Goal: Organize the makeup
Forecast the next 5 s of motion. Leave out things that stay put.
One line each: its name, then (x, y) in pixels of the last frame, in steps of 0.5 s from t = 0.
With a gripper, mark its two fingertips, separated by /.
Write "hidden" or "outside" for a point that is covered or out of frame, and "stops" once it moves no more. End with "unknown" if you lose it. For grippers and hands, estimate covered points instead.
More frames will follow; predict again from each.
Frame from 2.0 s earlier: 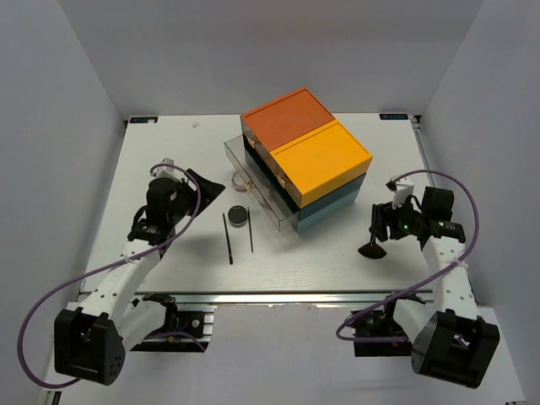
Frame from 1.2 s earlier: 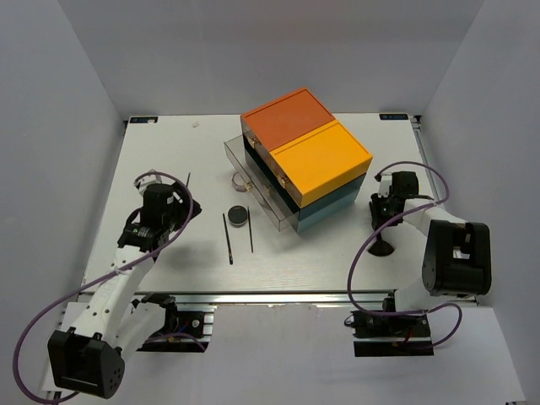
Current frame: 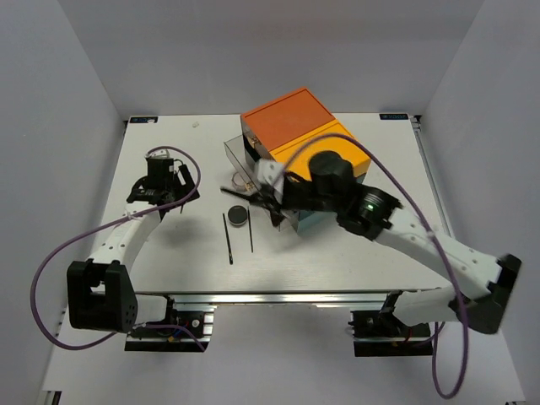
black fan brush: (257, 202) (267, 190) (269, 192) stops
thin black makeup pencil: (185, 193) (185, 193) (185, 193) (185, 193) (185, 193) (185, 193) (186, 193) (187, 193) (209, 180) (251, 169) (260, 175)
robot's left gripper: (169, 202)/(193, 193) (165, 201)/(190, 192) (165, 201)/(189, 192) (176, 197)/(183, 195) (177, 189)/(190, 186) (180, 191)/(187, 190) (185, 191)/(185, 191) (187, 192)/(187, 192) (207, 176)/(207, 176) (247, 155)/(247, 155) (251, 164)/(256, 156)
robot's right gripper: (249, 200)/(250, 196) (253, 171)/(254, 168) (255, 179)/(263, 166) (251, 169)/(251, 169) (302, 162)/(306, 153) (326, 163)/(332, 155) (332, 158)/(337, 151) (332, 159)/(338, 151) (333, 163)/(338, 155) stops

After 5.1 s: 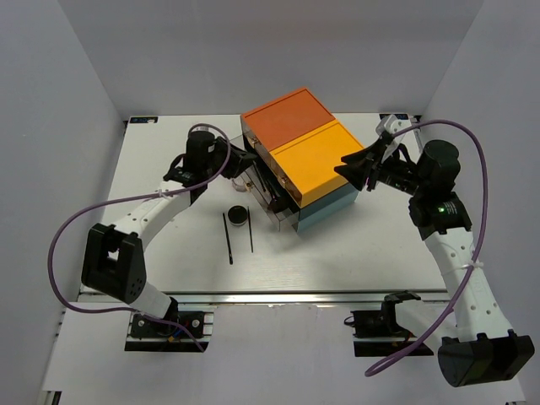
robot's left gripper: (253, 161)/(255, 156) (214, 199)/(228, 190) (202, 239)/(215, 231) (183, 251)/(194, 241) (182, 254)/(193, 244) (183, 251)/(194, 241) stops
robot's right gripper: (334, 166)/(340, 158) (290, 218)/(291, 210) (248, 234)/(253, 222) (241, 243)/(246, 239) (245, 229)/(249, 226) (249, 226)/(254, 224) (247, 228)/(252, 225) (248, 227)/(252, 225) (253, 232)/(259, 229) (256, 232)/(262, 229) (247, 228)/(253, 225)

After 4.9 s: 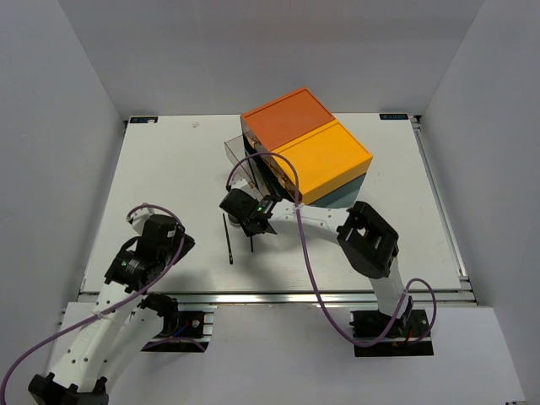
thin black liner brush: (251, 230) (251, 230) (249, 230) (250, 230) (253, 228) (252, 223) (234, 200) hidden hidden (265, 179) (265, 179)
round black-lidded jar: (238, 216) hidden (235, 217) (228, 218) stops
robot's left gripper: (181, 248)/(192, 239) (181, 249)/(192, 239) (179, 249)/(190, 239) (179, 249)/(190, 239) (180, 246)/(191, 237) (181, 245)/(193, 236) (183, 244)/(194, 235) (187, 241)/(198, 232) (192, 239)/(203, 229) (204, 246)/(214, 237) (218, 240)/(227, 234)
robot's right gripper: (251, 227)/(256, 224) (247, 234)/(253, 231) (247, 236)/(249, 235) (250, 234)/(250, 234) (257, 230)/(257, 230) (256, 226)/(256, 226) (239, 205)/(239, 205) (251, 167)/(251, 167) (265, 172)/(268, 170) (261, 175)/(261, 175) (272, 164)/(278, 154)

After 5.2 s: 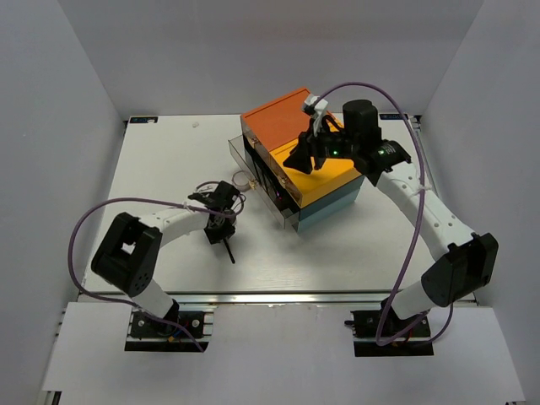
black eyeshadow brush: (224, 240) (226, 239) (219, 245) (235, 218) (252, 192) (264, 176) (267, 181) (267, 181) hidden hidden hidden
clear drawer with gold handle: (267, 180) (267, 180) (267, 180) (267, 180) (267, 180) (267, 180) (267, 180) (268, 179) (277, 175) (280, 174) (281, 173)
robot's left gripper: (219, 240)/(227, 237) (225, 237)/(225, 237) (217, 242)/(217, 242) (252, 180)/(252, 180) (267, 164)/(267, 163) (262, 171)/(267, 165) (255, 169)/(255, 169) (253, 199)/(253, 199) (267, 188)/(267, 188) (270, 185)/(271, 185) (263, 193)/(269, 189)
robot's right gripper: (282, 163)/(289, 154) (298, 156)/(305, 149) (303, 160)/(307, 156) (315, 153)/(315, 153) (325, 155)/(325, 155) (324, 156)/(324, 156) (323, 159)/(323, 159) (348, 145)/(348, 145) (351, 148)/(351, 148) (350, 151)/(350, 151) (350, 153)/(350, 153)

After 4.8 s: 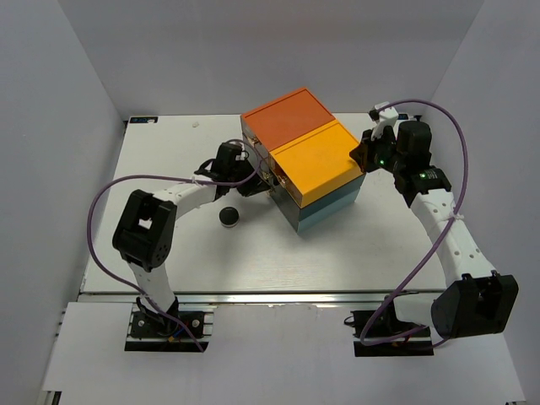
round black-lidded jar: (229, 217) (229, 217) (229, 217) (229, 217) (228, 217) (225, 218) (225, 219) (225, 219) (223, 217) (222, 213) (230, 191)
clear drawer with gold handle: (279, 190) (279, 190) (279, 190) (270, 194) (262, 198) (258, 201) stops
robot's left gripper: (269, 187)/(269, 187) (263, 192)/(270, 186) (267, 194)/(271, 191) (263, 195)/(264, 194) (240, 208)/(241, 207) (223, 206)/(237, 197) (208, 226)/(226, 220) (212, 228)/(234, 226) (212, 217)/(233, 216) (212, 216)/(230, 215) (225, 191)/(243, 187)

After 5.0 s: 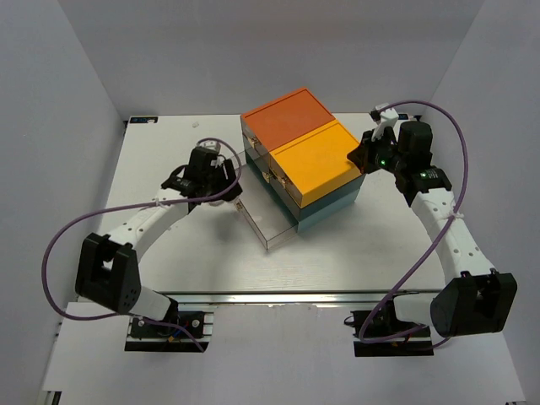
round black-lidded jar: (228, 192) (249, 182) (249, 185) (251, 195) stops
pink powder compact: (215, 195) (215, 195) (215, 195) (215, 195) (215, 195) (215, 192) (214, 185) (219, 174) (244, 170) (238, 174) (236, 175)
robot's left gripper: (222, 194)/(241, 190) (243, 185)/(260, 181) (238, 182)/(259, 179) (213, 184)/(227, 182) (196, 204)/(219, 207) (203, 193)/(225, 196) (204, 190)/(223, 192) (210, 170)/(230, 170) (238, 168)/(257, 169) (235, 165)/(257, 165) (224, 172)/(224, 172)

